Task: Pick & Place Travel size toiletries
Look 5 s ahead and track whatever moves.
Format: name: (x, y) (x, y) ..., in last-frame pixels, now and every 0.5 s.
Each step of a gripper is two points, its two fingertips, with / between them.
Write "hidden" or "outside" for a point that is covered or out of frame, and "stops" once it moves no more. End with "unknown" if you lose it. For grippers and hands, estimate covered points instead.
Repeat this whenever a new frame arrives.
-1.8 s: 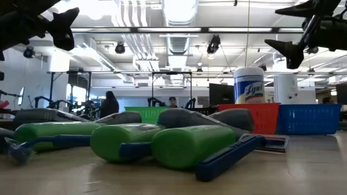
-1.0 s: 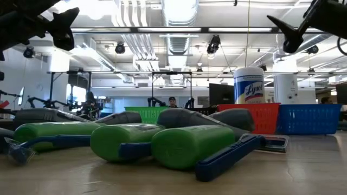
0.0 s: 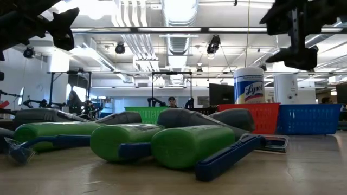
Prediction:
grey bottle: (229, 121) (229, 121) (229, 122) (229, 122) (234, 118) (259, 101) (284, 84) (289, 109) (292, 122) stops
blue razor: (160, 148) (160, 148) (157, 150) (154, 152) (152, 154) stops
blue basket: (308, 119) (308, 119) (308, 119) (308, 119) (308, 119) (308, 119) (308, 119) (308, 119) (299, 119) stops
red basket: (248, 119) (248, 119) (248, 119) (248, 119) (248, 119) (248, 119) (248, 119) (248, 119) (239, 119) stops
black basket: (193, 119) (193, 119) (193, 119) (193, 119) (193, 119) (193, 119) (193, 119) (193, 119) (185, 119) stops
robot's right gripper: (260, 28)/(267, 63) (279, 43)/(285, 88) (227, 110)/(241, 114) (217, 138)/(233, 132) (221, 140)/(230, 135) (217, 79)/(227, 84) (280, 80)/(298, 82) (275, 107)/(296, 109) (252, 89)/(280, 97) (204, 85)/(215, 96) (176, 139)/(193, 139)

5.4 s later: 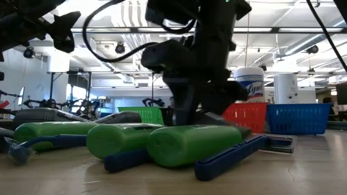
grey bottle: (209, 125) (285, 40) (292, 89) (297, 119) stops
blue razor: (243, 154) (245, 154) (245, 154) (245, 154) (245, 154) (245, 154) (247, 135) (253, 98) (259, 61) (243, 90) (237, 119)
blue razor: (152, 154) (152, 154) (152, 154) (152, 154) (152, 154) (152, 154) (151, 153) (149, 151) (146, 149) stops
green bottle: (127, 141) (127, 141) (127, 141) (127, 141) (127, 141) (127, 141) (125, 141) (122, 140) (118, 140) stops
robot's right gripper: (182, 131)/(199, 134) (265, 53)/(282, 53) (275, 96)/(297, 98) (247, 75)/(274, 82) (270, 71)/(269, 87) (303, 85)/(262, 97) (274, 137)/(251, 134) (294, 165)/(284, 163) (261, 71)/(261, 71) (227, 94)/(230, 95) (232, 113)/(240, 114)

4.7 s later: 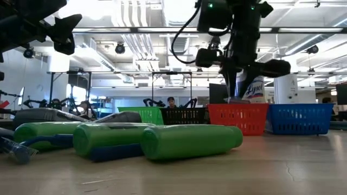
blue razor: (236, 101) (237, 125) hidden hidden hidden hidden hidden hidden hidden hidden hidden
blue razor: (53, 145) (53, 145) (53, 145) (53, 145) (53, 145) (54, 145) (56, 145) (74, 140) (173, 91) (222, 88) (233, 110)
blue razor: (146, 149) (146, 149) (146, 149) (146, 149) (146, 149) (154, 150) (167, 152) (170, 152) (185, 149) (191, 147) (191, 147)
green bottle: (190, 141) (190, 141) (190, 141) (190, 141) (190, 141) (193, 143) (197, 145) (201, 146) (218, 145) (225, 144) (225, 144)
green bottle: (118, 140) (118, 140) (118, 140) (118, 140) (118, 140) (126, 141) (138, 143) (144, 144) (151, 141) (154, 140) (154, 140)
green bottle: (62, 136) (62, 136) (62, 136) (62, 136) (62, 136) (62, 136) (62, 136) (97, 132) (100, 132) stops
robot's left gripper: (81, 20)/(67, 7) (81, 20)/(67, 7) (81, 24)/(67, 4) (79, 26)/(66, 4) (63, 34)/(49, 9) (54, 33)/(38, 7) (54, 33)/(38, 7) (54, 33)/(38, 7) (59, 35)/(43, 9) stops
robot's right gripper: (233, 103)/(236, 104) (224, 107)/(239, 110) (186, 66)/(205, 79) (149, 70)/(167, 87) (101, 84)/(110, 96) (110, 122)/(112, 123) (109, 142)/(106, 141) (126, 147)/(126, 147) (195, 63)/(195, 63) (237, 90)/(238, 90) (227, 106)/(233, 106)

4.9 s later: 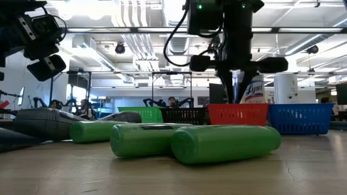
blue razor: (191, 147) (191, 147) (191, 147) (192, 147) (201, 147) (216, 146) (241, 112) (241, 87) (237, 120) hidden hidden
green bottle: (225, 144) (225, 144) (225, 144) (234, 143) (256, 147) (252, 150) (246, 154) (256, 158) stops
green bottle: (154, 140) (154, 140) (154, 140) (154, 140) (154, 140) (150, 138) (142, 136) (138, 135) stops
robot's left gripper: (58, 35)/(44, 9) (58, 35)/(44, 9) (58, 35)/(44, 9) (58, 35)/(45, 9) (59, 35)/(45, 9) (59, 35)/(45, 9) (61, 36)/(47, 11) (65, 38)/(52, 13) (65, 38)/(52, 13) (67, 39)/(55, 14) (68, 41)/(58, 17)
robot's right gripper: (232, 106)/(235, 106) (195, 78)/(212, 84) (216, 113)/(217, 117) (223, 135)/(218, 135) (244, 142)/(229, 141) (234, 166)/(224, 161) (262, 133)/(262, 133) (237, 89)/(238, 89) (233, 109)/(239, 110) (194, 74)/(213, 83) (206, 84)/(237, 93)

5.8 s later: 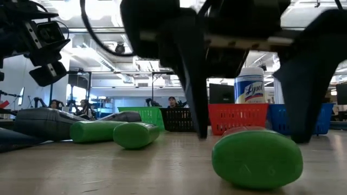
green bottle: (257, 158) (266, 151) (194, 108) (197, 136) (170, 136) stops
green bottle: (101, 132) (101, 132) (101, 132) (101, 132) (101, 132) (101, 132) (101, 132) (101, 131) (100, 131) (112, 113) (165, 58)
grey bottle: (53, 125) (53, 125) (53, 125) (53, 125) (53, 125) (53, 125) (53, 125) (51, 125) (47, 125) stops
robot's left gripper: (66, 47)/(56, 23) (66, 48)/(55, 24) (66, 47)/(55, 23) (66, 47)/(55, 23) (71, 51)/(63, 30) (89, 69)/(89, 55) (117, 100)/(122, 89) (113, 128)/(120, 125) (111, 141)/(112, 146) (111, 128)/(112, 126) (175, 68)/(181, 62)
robot's right gripper: (211, 138)/(302, 142) (220, 157)/(253, 159) (185, 112)/(200, 115) (177, 139)/(198, 143) (157, 101)/(199, 112) (226, 80)/(260, 86) (268, 73)/(291, 80) (264, 76)/(287, 82) (267, 82)/(286, 85) (273, 73)/(290, 78) (272, 46)/(288, 55)

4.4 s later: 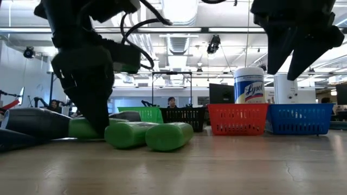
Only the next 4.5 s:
green bottle: (133, 135) (133, 135) (133, 135) (133, 135) (133, 135) (133, 135) (145, 121) (161, 103) (176, 85) hidden
green bottle: (99, 128) (163, 50) (175, 92) hidden hidden hidden hidden hidden hidden hidden
robot's left gripper: (111, 134)/(112, 135) (171, 56)/(177, 49) (177, 94)/(184, 89) (177, 90)/(190, 80) (136, 85)/(153, 74) (125, 114)/(151, 102) (125, 148)/(150, 148) (150, 100)/(161, 96) (175, 88)/(183, 85) (176, 91)/(192, 82)
robot's right gripper: (271, 76)/(289, 81) (274, 53)/(290, 61) (269, 34)/(287, 45) (268, 44)/(292, 54) (269, 43)/(294, 55) (278, 44)/(299, 55) (281, 43)/(301, 54) (282, 44)/(299, 53) (282, 45)/(299, 53) (280, 45)/(302, 54)

